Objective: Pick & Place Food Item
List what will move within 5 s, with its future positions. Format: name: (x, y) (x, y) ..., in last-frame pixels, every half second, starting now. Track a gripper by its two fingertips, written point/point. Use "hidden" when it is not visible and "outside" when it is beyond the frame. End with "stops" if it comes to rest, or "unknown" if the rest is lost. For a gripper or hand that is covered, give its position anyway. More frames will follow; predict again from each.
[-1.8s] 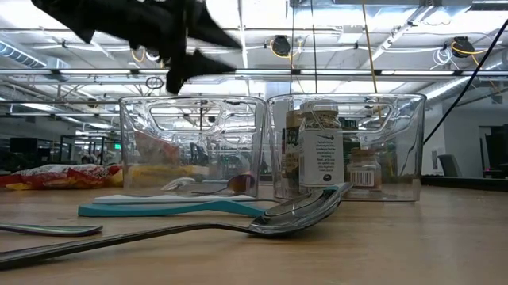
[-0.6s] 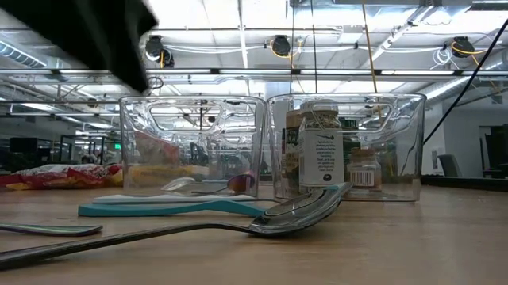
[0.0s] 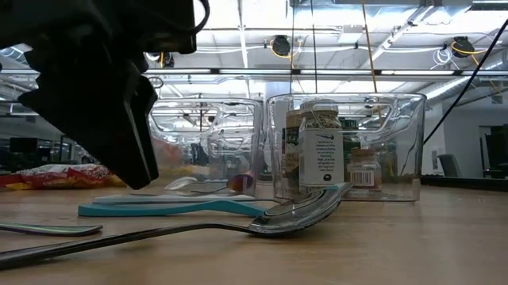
white plastic spoon: (218, 197) (216, 198) (214, 200) (214, 200) (212, 201) (210, 202) (210, 201) (208, 149) (203, 63) (166, 85) (120, 134)
robot's left gripper: (158, 177)/(148, 183) (141, 193)/(131, 200) (129, 210)/(108, 214) (145, 206)/(133, 210) (155, 202)/(140, 197) (174, 197)/(171, 194) (163, 225)/(157, 233) (155, 229)/(154, 230) (187, 77)/(187, 72) (109, 67)/(112, 65) (85, 141)/(89, 141)

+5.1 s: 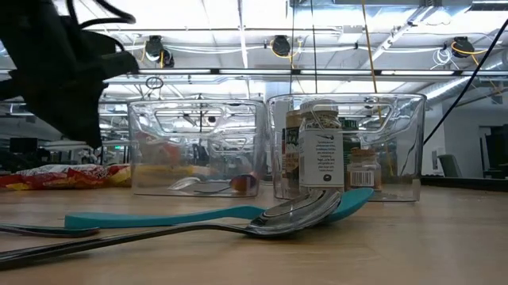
white plastic spoon: (111, 144) (143, 116) (176, 89) (208, 61) (222, 116) (235, 170) (237, 182) stops
teal plastic spoon: (219, 212) (219, 212) (219, 212) (219, 212) (219, 212) (219, 212) (219, 212) (219, 212) (219, 212) (219, 212) (230, 212)
clear plastic bin with spoons: (197, 147) (206, 147) (214, 147) (223, 147) stops
clear plastic bin with spice jars: (346, 147) (357, 147) (367, 147) (378, 147) stops
robot's left gripper: (94, 147)/(98, 146) (91, 146)/(95, 146) (125, 77)/(129, 75) (204, 65)/(208, 60) (214, 116)/(221, 112) (213, 122)/(223, 116) (221, 81)/(236, 55) outside (169, 152)/(116, 133) (168, 211)/(143, 221) (146, 231)/(123, 244)

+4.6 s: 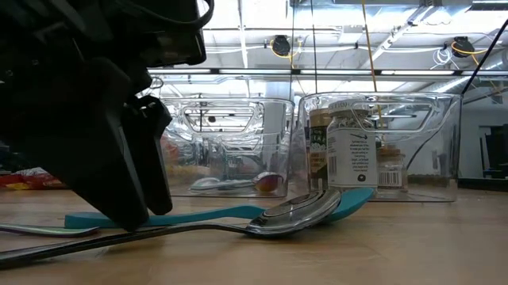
teal plastic spoon: (219, 212) (233, 212) (246, 211) (175, 210) (128, 207) (99, 205) (99, 205) (99, 205) (115, 143) (161, 127) (206, 111)
silver metal spoon: (175, 229) (181, 231) (187, 233) stops
robot's left gripper: (167, 214)/(141, 227) (140, 235)/(123, 244) (143, 238)/(143, 238) (68, 248)/(68, 248) (105, 171)/(100, 170) (126, 190)/(106, 194) (116, 210)/(92, 219) (100, 218)/(97, 219) (132, 149)/(130, 148) (213, 13)/(214, 11) (245, 60)/(247, 58)

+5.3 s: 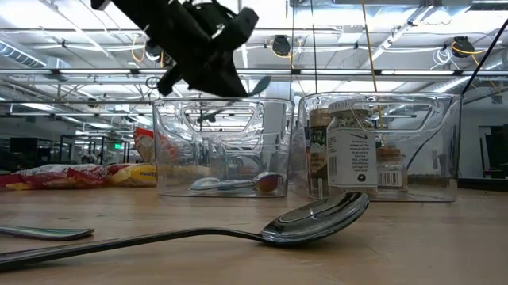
teal plastic spoon: (233, 101) (222, 139) (223, 145) (227, 165) (225, 166) (221, 175) (220, 186) stops
robot's left gripper: (245, 95)/(247, 94) (233, 137)/(236, 136) (231, 139)/(234, 138) (238, 165)/(240, 165) (234, 167)/(244, 165) (231, 165)/(251, 161) (241, 114)/(259, 102) outside (209, 47)/outside (215, 203)/(160, 215) (181, 237)/(139, 263)

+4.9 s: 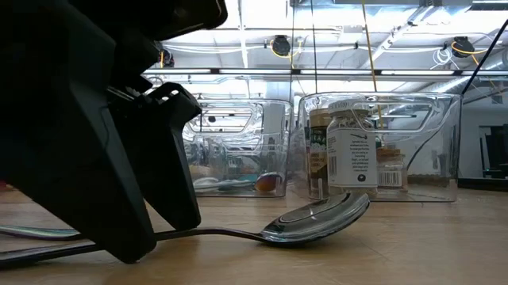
silver metal spoon: (187, 233) (202, 203) (217, 172) (230, 102) (236, 22) (234, 37) (231, 81) (228, 125) (228, 150) (228, 157) (230, 167)
iridescent metal utensil: (45, 233) (49, 225) (53, 216) (56, 211) stops
robot's left gripper: (187, 233)/(140, 259) (167, 245)/(155, 253) (173, 242)/(172, 243) (217, 132)/(217, 132) outside (244, 58)/(244, 58) (232, 125)/(233, 124) (233, 124)/(233, 124) (232, 148)/(233, 148) (234, 156)/(235, 156) (233, 156)/(244, 151)

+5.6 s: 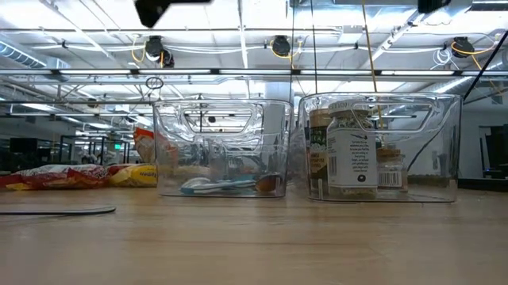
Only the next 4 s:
iridescent metal utensil: (56, 211) (56, 211) (56, 211) (64, 213) (67, 213) (67, 213) hidden (63, 160) (55, 161)
robot's right gripper: outside (405, 4)/(397, 13) (407, 24)/(402, 32) stops

